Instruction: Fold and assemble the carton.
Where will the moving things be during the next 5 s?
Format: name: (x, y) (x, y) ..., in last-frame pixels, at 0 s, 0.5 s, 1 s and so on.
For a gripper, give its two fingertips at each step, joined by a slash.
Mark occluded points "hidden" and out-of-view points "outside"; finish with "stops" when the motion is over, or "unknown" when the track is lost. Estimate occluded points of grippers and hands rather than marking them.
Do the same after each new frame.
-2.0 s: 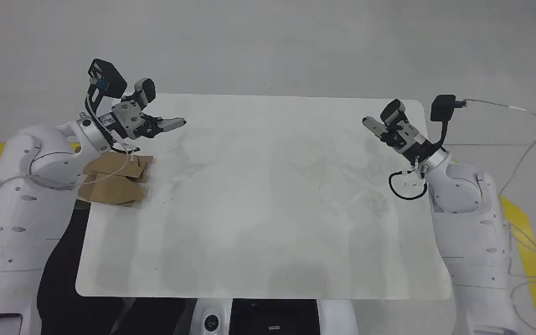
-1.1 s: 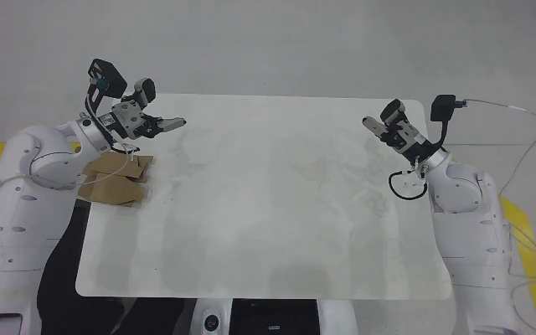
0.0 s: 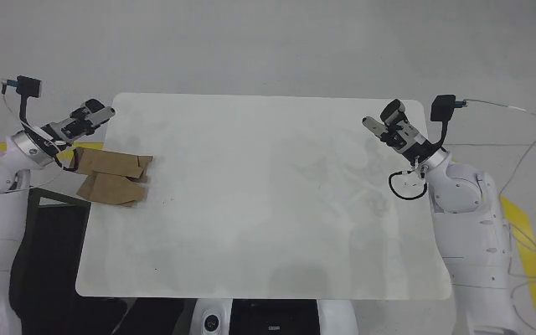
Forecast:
brown cardboard carton: (111, 175) (111, 175) (111, 175) (111, 174) (111, 170) (111, 165) (112, 151) (121, 118) (152, 95) (190, 97) (231, 106)
robot's left gripper: (105, 107)/(112, 110) (69, 110)/(72, 98) (55, 125)/(66, 108) (59, 151)/(81, 131) (65, 167)/(88, 147) (82, 162)/(90, 153) (69, 128)/(70, 128) (80, 90)/(80, 90) (115, 63)/(115, 63) (152, 61)/(152, 61) (202, 62)/(202, 62)

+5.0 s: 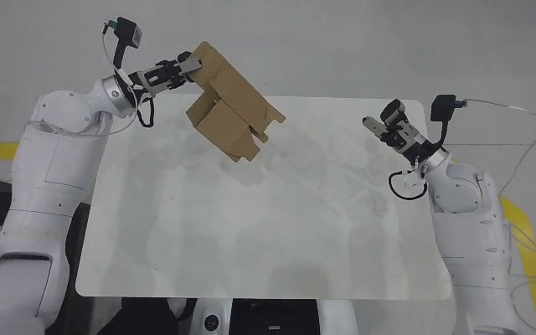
brown cardboard carton: (231, 106) (248, 137) (251, 165) (253, 176) (253, 179) (255, 180) (257, 182) (259, 167) (262, 150) (264, 132) (266, 122)
robot's left gripper: (202, 62)/(202, 62) (228, 92)/(228, 92) (241, 120)/(241, 120) (248, 131)/(248, 131) (250, 134)/(250, 134) (254, 137)/(254, 137) (257, 136)/(257, 136) (256, 137)/(256, 137) (238, 119)/(236, 121) (217, 116)/(211, 115) (232, 138)/(226, 135)
robot's right gripper: (363, 122)/(383, 103) (362, 122)/(382, 104) (336, 140)/(338, 125) (298, 152)/(296, 140) (281, 163)/(279, 147) (279, 166)/(276, 149) (271, 177)/(268, 161) (262, 171)/(262, 170) (266, 162)/(266, 162) (277, 123)/(277, 123) (281, 111)/(281, 112)

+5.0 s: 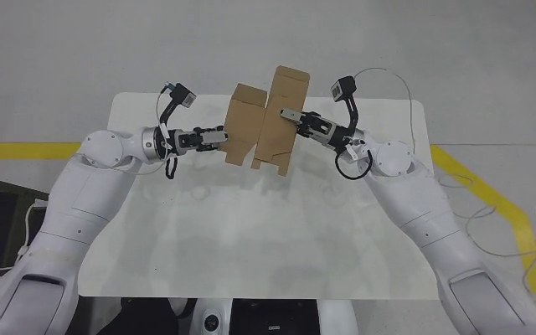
brown cardboard carton: (266, 122) (267, 122) (268, 123) (265, 136) (265, 165) (268, 185) (267, 199) (265, 199) (262, 198) (261, 196) (265, 183)
robot's left gripper: (232, 138)/(226, 135) (244, 147)/(243, 145) (247, 146)/(247, 146) (240, 153)/(240, 153) (237, 179)/(237, 179) (239, 197)/(239, 197) (239, 209)/(239, 209) (237, 207)/(237, 207) (236, 203)/(236, 203) (235, 201)/(235, 201) (225, 178)/(224, 181)
robot's right gripper: (281, 111)/(281, 112) (282, 112)/(282, 112) (289, 107)/(286, 112) (321, 119)/(308, 119) (326, 136)/(316, 140) (315, 148)/(309, 153) (303, 163)/(296, 165) (298, 179)/(291, 176) (295, 185)/(290, 183) (287, 186)/(287, 186) (292, 177)/(291, 177)

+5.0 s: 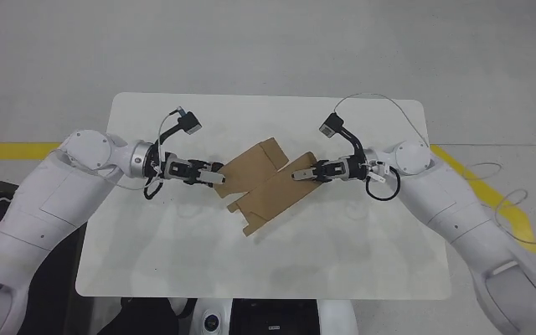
brown cardboard carton: (265, 183) (266, 163) (264, 154) (263, 151) (257, 154) (254, 155) (255, 154) (256, 153) (256, 155) (256, 160) (256, 165)
robot's left gripper: (225, 178)/(224, 181) (217, 160)/(211, 160) (226, 152)/(219, 147) (222, 147)/(205, 140) (229, 149)/(217, 141) (228, 147)/(220, 134) (229, 149)/(227, 140) (231, 146)/(231, 146) (228, 142)/(228, 142) (231, 151)/(231, 151) (234, 162)/(234, 162)
robot's right gripper: (292, 177)/(291, 177) (295, 157)/(295, 157) (287, 151)/(287, 152) (286, 153)/(286, 153) (281, 153)/(281, 153) (279, 154)/(279, 154) (280, 152)/(280, 152) (280, 152)/(280, 152) (285, 153)/(286, 154) (307, 143)/(306, 141) (298, 156)/(288, 147)

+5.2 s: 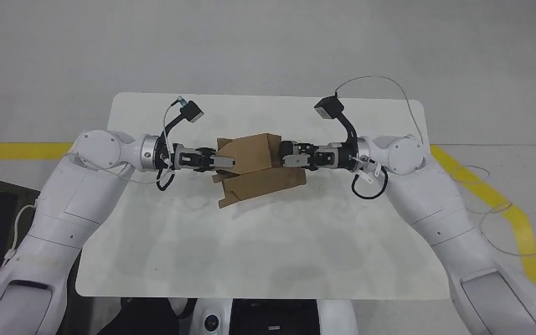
robot's left gripper: (236, 163)/(236, 163) (237, 164)/(237, 164) (236, 163)/(236, 163) (236, 165)/(236, 165) (237, 167)/(237, 167) (234, 167)/(231, 169) (231, 169)/(217, 162) (228, 163)/(217, 158) (230, 166)/(220, 159) (234, 167)/(216, 157) (240, 168)/(225, 160)
robot's right gripper: (286, 163)/(278, 153) (278, 161)/(270, 154) (270, 157)/(264, 155) (262, 160)/(258, 158) (256, 161)/(253, 159) (254, 161)/(254, 161) (259, 157)/(259, 157) (260, 153)/(260, 153) (256, 155)/(256, 155) (252, 158)/(252, 158) (242, 165)/(243, 165)

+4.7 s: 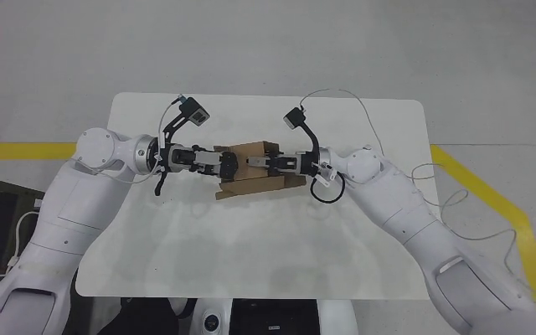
brown cardboard carton: (255, 170) (252, 172) (254, 173) (252, 182) (248, 189) (252, 168) (258, 150) (258, 145) (256, 144) (255, 143) (254, 140)
robot's left gripper: (237, 167)/(220, 158) (238, 166)/(223, 158) (229, 161)/(213, 149) (222, 156)/(206, 141) (228, 159)/(213, 146) (223, 154)/(209, 143) (230, 162)/(219, 153) (239, 173)/(229, 166) (236, 174)/(224, 167) (243, 181)/(233, 176) (241, 173)/(232, 166)
robot's right gripper: (246, 161)/(246, 161) (244, 163)/(244, 163) (248, 160)/(247, 160) (246, 175)/(246, 175) (240, 183)/(240, 183) (247, 158)/(247, 158) (251, 141)/(251, 141) (247, 135)/(247, 135) (251, 129)/(251, 129) (246, 132)/(246, 132) (245, 142)/(245, 142)

